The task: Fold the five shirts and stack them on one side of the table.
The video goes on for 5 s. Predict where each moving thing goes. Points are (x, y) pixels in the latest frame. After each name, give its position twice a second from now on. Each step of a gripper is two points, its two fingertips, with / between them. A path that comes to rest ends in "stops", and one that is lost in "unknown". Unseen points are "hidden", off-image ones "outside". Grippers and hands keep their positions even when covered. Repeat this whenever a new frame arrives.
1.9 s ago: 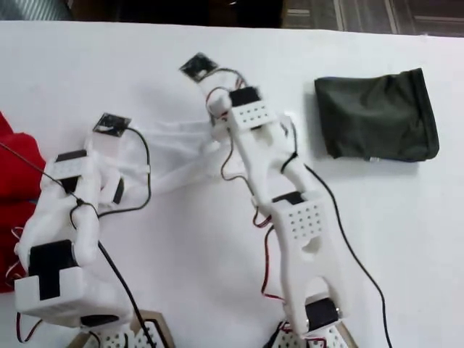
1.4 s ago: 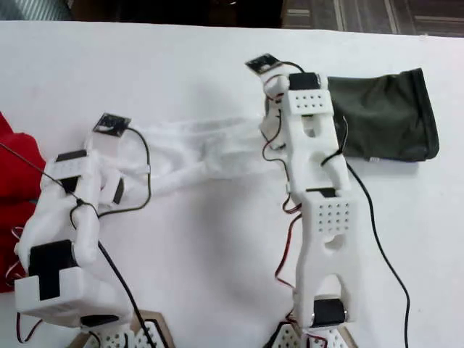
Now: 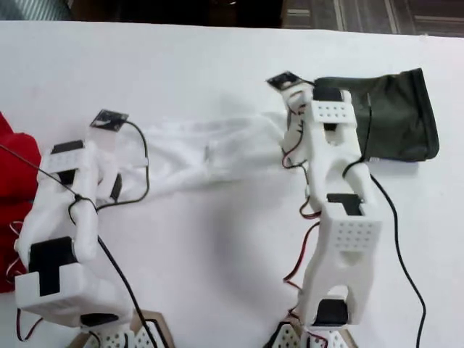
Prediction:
white shirt: (192, 155) (192, 155) (192, 155) (192, 155) (192, 155) (192, 155) (192, 155) (194, 155) (197, 154) (200, 154) (208, 151)
left gripper: (107, 173)/(114, 175) (98, 162)/(105, 163) (91, 159)/(102, 158) (87, 161)/(107, 163) (84, 163)/(107, 166) (91, 164)/(108, 167) (100, 166)/(110, 168) (123, 158)/(131, 161) (150, 149)/(157, 151) (177, 139)/(183, 142) (207, 134)/(213, 137)
right gripper: (289, 148)/(295, 145) (304, 145)/(311, 142) (308, 142)/(315, 138) (306, 168)/(313, 164) (302, 185)/(309, 180) (301, 189)/(309, 185) (302, 192)/(309, 188) (309, 203)/(316, 199) (316, 216)/(324, 213) (324, 229)/(331, 226) (326, 231)/(333, 229)

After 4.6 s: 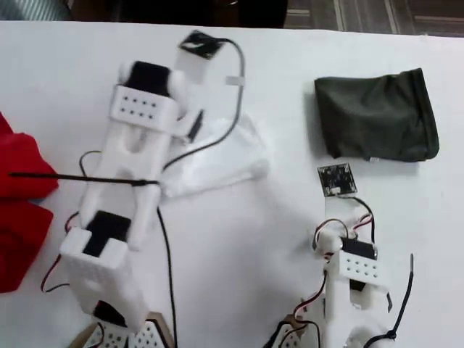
white shirt: (200, 154) (209, 150) (213, 149) (216, 149) (219, 149) stops
left gripper: (182, 137)/(188, 140) (211, 133)/(217, 136) (236, 129)/(242, 133) (244, 124)/(256, 130) (225, 115)/(241, 123) (171, 102)/(187, 109) (71, 123)/(87, 129) (32, 161)/(48, 173) (45, 181)/(63, 200) (42, 190)/(59, 196) (47, 196)/(66, 197)
right gripper: (326, 231)/(333, 229) (326, 231)/(333, 229) (326, 231)/(333, 229) (326, 231)/(333, 229) (326, 231)/(333, 229) (326, 231)/(333, 229) (326, 229)/(333, 227) (328, 216)/(335, 214) (281, 199)/(288, 194) (265, 156)/(273, 152) (215, 140)/(222, 136)

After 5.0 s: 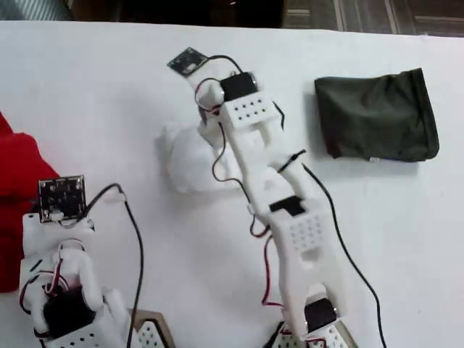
left gripper: (47, 196)/(66, 197) (51, 192)/(69, 193) (55, 188)/(71, 188) (55, 186)/(71, 186) (55, 186)/(71, 186) (59, 182)/(75, 182) (86, 136)/(101, 137) (131, 122)/(145, 123) (155, 128)/(168, 130) (151, 136)/(163, 138) (142, 129)/(154, 130)
right gripper: (215, 140)/(222, 136) (217, 142)/(223, 137) (219, 143)/(225, 139) (235, 142)/(241, 137) (239, 138)/(245, 133) (252, 146)/(259, 142) (270, 143)/(276, 140) (267, 148)/(274, 145) (265, 152)/(271, 148) (272, 158)/(279, 155) (278, 152)/(285, 148)

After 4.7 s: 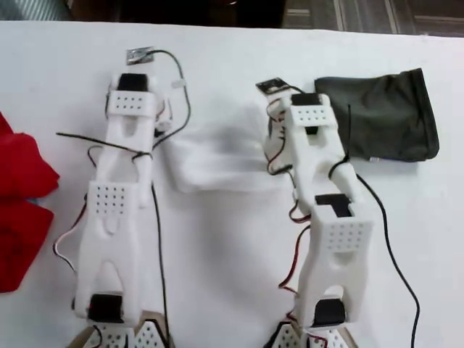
white shirt: (225, 151) (225, 152) (225, 152) (225, 152) (225, 154) (225, 155) (225, 156) (224, 157) (224, 157) (224, 157) (284, 134)
left gripper: (146, 138)/(159, 140) (145, 126)/(158, 127) (167, 129)/(180, 131) (183, 146)/(195, 148) (192, 178)/(204, 179) (196, 186)/(208, 188) (186, 170)/(197, 172) (138, 153)/(150, 153) (105, 148)/(118, 147) (95, 148)/(108, 146) (96, 152)/(109, 150)
right gripper: (278, 162)/(284, 159) (280, 143)/(286, 139) (283, 117)/(291, 115) (276, 111)/(284, 109) (256, 119)/(263, 116) (267, 123)/(276, 120) (270, 124)/(287, 118) (257, 138)/(280, 129) (250, 149)/(268, 141) (251, 152)/(259, 149) (310, 127)/(317, 123)

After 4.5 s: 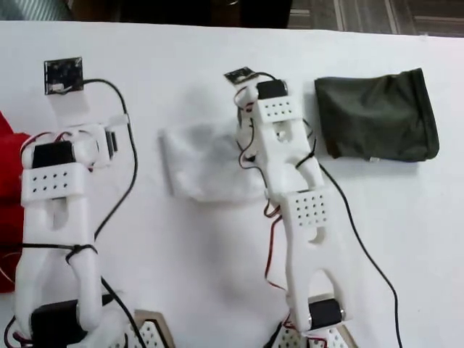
white shirt: (224, 157) (284, 134) (344, 112) (374, 107) (384, 113) (386, 113) (386, 114) stops
left gripper: (95, 148)/(108, 146) (96, 152)/(109, 150) (97, 156)/(110, 154) (97, 158)/(110, 157) (98, 159)/(111, 158) (99, 160)/(112, 159) (99, 161)/(112, 160) (98, 165)/(111, 164) (96, 168)/(109, 167) stops
right gripper: (251, 152)/(259, 149) (310, 127)/(317, 123) (369, 101)/(376, 97) (400, 95)/(407, 92) (413, 103)/(420, 101) (411, 102)/(424, 99) (378, 94)/(392, 92) (329, 106)/(340, 102) (331, 109)/(340, 105) (338, 107)/(348, 103) (347, 107)/(356, 104)

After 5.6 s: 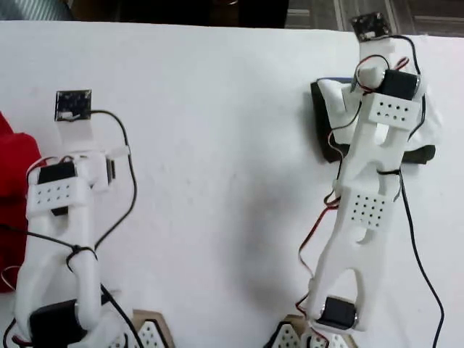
red shirt: (17, 203) (17, 203) (17, 203) (17, 203) (17, 203) (17, 203) (17, 203) (18, 203) (19, 200) (54, 176) (106, 144)
left gripper: (95, 169)/(108, 168) (95, 169)/(108, 168) (95, 169)/(108, 168) (76, 175)/(89, 172) (45, 184)/(57, 179) (15, 193)/(25, 186) outside outside (2, 168)/(9, 158) (41, 148)/(47, 146) (93, 131)/(101, 133)
right gripper: (357, 107)/(366, 105) (374, 110)/(382, 108) (391, 113)/(399, 112) (392, 109)/(401, 109) (385, 101)/(393, 101) (377, 94)/(385, 94) (362, 109)/(370, 108) (341, 151)/(349, 148) (325, 186)/(334, 183) (317, 192)/(326, 189) (309, 202)/(317, 199)

